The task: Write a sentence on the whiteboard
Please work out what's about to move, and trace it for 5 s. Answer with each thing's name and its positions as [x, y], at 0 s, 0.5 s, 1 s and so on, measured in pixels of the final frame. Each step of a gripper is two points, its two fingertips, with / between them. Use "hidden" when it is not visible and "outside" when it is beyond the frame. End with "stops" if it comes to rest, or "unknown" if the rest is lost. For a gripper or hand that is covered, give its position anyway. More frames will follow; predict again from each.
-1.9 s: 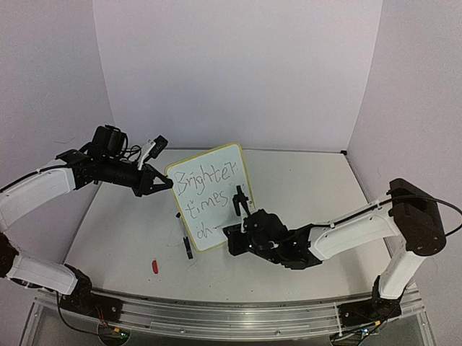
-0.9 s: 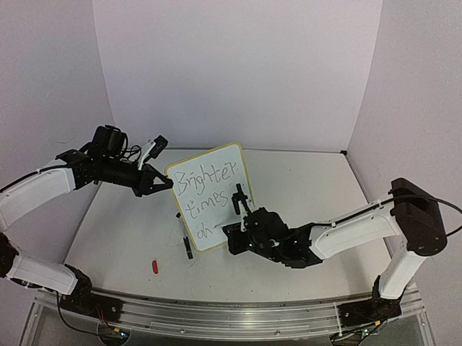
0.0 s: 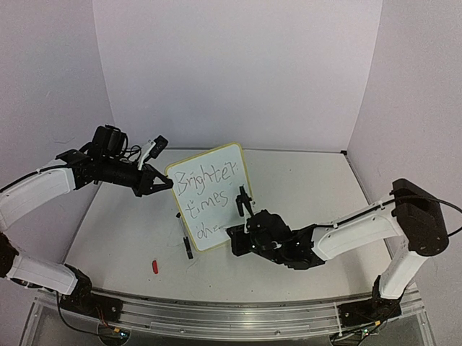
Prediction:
white marker pen: [234, 231] [234, 229] [234, 228] [235, 227] [235, 227] [236, 227] [236, 226] [237, 226] [237, 228] [240, 226] [240, 223]
right gripper: [227, 228]/[227, 233] [227, 227]/[227, 231] [227, 226]/[227, 230] [227, 224]/[227, 228] [227, 224]/[227, 228] [228, 224]/[228, 228] [229, 223]/[229, 228] [230, 223]/[230, 227] [230, 225]/[230, 230] [233, 223]/[233, 227] [233, 220]/[233, 224]

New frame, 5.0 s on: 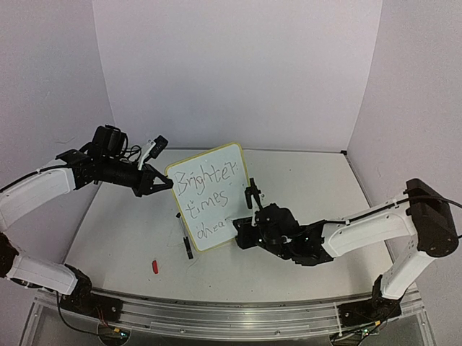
white marker pen: [240, 223] [240, 223] [239, 224] [240, 228] [240, 222] [240, 219] [241, 225] [246, 228] stops
right gripper: [233, 220]/[233, 224] [233, 220]/[233, 225] [232, 222]/[232, 226] [233, 225]/[233, 230] [233, 220]/[233, 224] [233, 217]/[233, 221] [234, 223]/[234, 227] [239, 226]/[239, 230] stops

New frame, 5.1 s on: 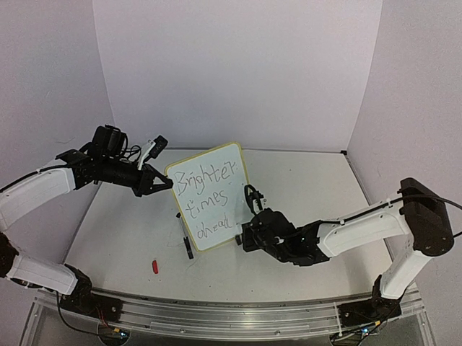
white marker pen: [248, 227] [250, 224] [259, 214] [261, 213] [266, 216] [268, 225] [264, 233] [264, 234] [270, 230] stops
red marker cap: [154, 267] [154, 267] [154, 267] [154, 267] [154, 267] [154, 267] [155, 267] [156, 267] [162, 261] stops
left gripper: [172, 181]/[172, 186] [171, 183]/[171, 188] [166, 192]/[166, 197] [162, 193]/[162, 198] [153, 218]/[153, 222] [151, 245]/[147, 249] [158, 260]/[145, 269] [168, 260]/[155, 271] [177, 255]/[164, 266] [167, 250]/[152, 259] [165, 256]/[158, 261]
right gripper: [242, 224]/[242, 228] [244, 221]/[244, 226] [252, 210]/[251, 215] [255, 210]/[254, 214] [259, 213]/[258, 217] [261, 222]/[261, 227] [257, 230]/[257, 235] [258, 231]/[258, 236] [264, 227]/[264, 231] [267, 226]/[267, 230] [268, 226]/[268, 231]

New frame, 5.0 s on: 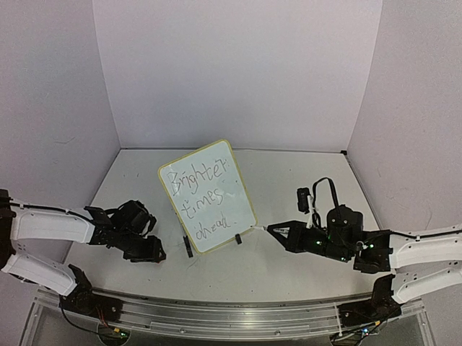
white marker pen: [273, 229] [274, 230] [276, 232] [274, 236] [271, 240] [258, 251] [239, 265] [235, 270] [235, 271] [233, 273] [232, 275]
red marker cap: [160, 258] [161, 257] [160, 256] [164, 260] [168, 265] [179, 275] [203, 289] [209, 292] stops
left gripper: [165, 256]/[159, 261] [161, 257]/[158, 261] [162, 254]/[159, 260] [164, 259]/[162, 265] [167, 266]/[166, 272] [177, 278]/[175, 283] [199, 291]/[198, 296] [205, 294]/[203, 299] stops
right gripper: [268, 226]/[268, 231] [269, 227]/[269, 231] [270, 229]/[270, 233] [268, 233]/[269, 237] [265, 238]/[266, 242] [254, 249]/[255, 253] [234, 263]/[236, 267] [231, 268]/[233, 272] [231, 269]/[233, 273] [230, 271]/[232, 275] [230, 272]/[232, 277]

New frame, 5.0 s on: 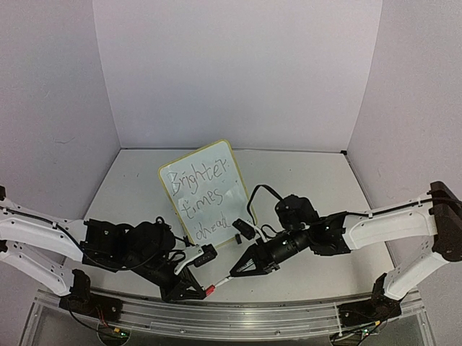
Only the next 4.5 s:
white marker pen: [232, 275] [230, 279] [230, 279] [230, 280] [237, 270] [260, 245] [296, 218] [267, 215] [265, 226] [264, 227]
red marker cap: [209, 291] [211, 292] [214, 291] [215, 290] [222, 279] [245, 251] [289, 223] hidden hidden hidden
left gripper: [206, 293]/[204, 298] [207, 294]/[206, 299] [210, 293]/[209, 298] [211, 292]/[209, 297] [211, 281]/[210, 286] [205, 254]/[205, 259] [169, 233]/[168, 237] [151, 220]/[151, 224] [126, 197]/[129, 204] [104, 182]/[111, 198]
right gripper: [230, 272]/[232, 277] [228, 275]/[230, 279] [226, 277]/[228, 281] [225, 278]/[227, 283] [233, 268]/[235, 273] [257, 242]/[258, 247] [293, 213]/[293, 218] [273, 196]/[273, 200] [302, 185]/[305, 194] [344, 187]/[341, 206]

